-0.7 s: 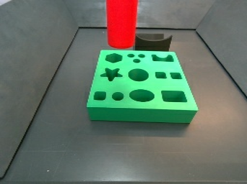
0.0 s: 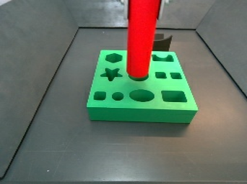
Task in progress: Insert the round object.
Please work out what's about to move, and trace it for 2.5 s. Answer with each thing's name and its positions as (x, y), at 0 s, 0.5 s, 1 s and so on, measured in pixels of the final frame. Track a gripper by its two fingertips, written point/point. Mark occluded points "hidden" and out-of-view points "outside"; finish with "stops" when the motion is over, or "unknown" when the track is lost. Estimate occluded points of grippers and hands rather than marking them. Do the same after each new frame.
red cylinder: (142, 36) (143, 39) (144, 42) (144, 44) (142, 46) (140, 48)
gripper: (126, 19)/(159, 20) (128, 24)/(160, 25) (130, 28)/(160, 29) (132, 32)/(160, 34) (130, 35)/(158, 36) (128, 37)/(156, 39)

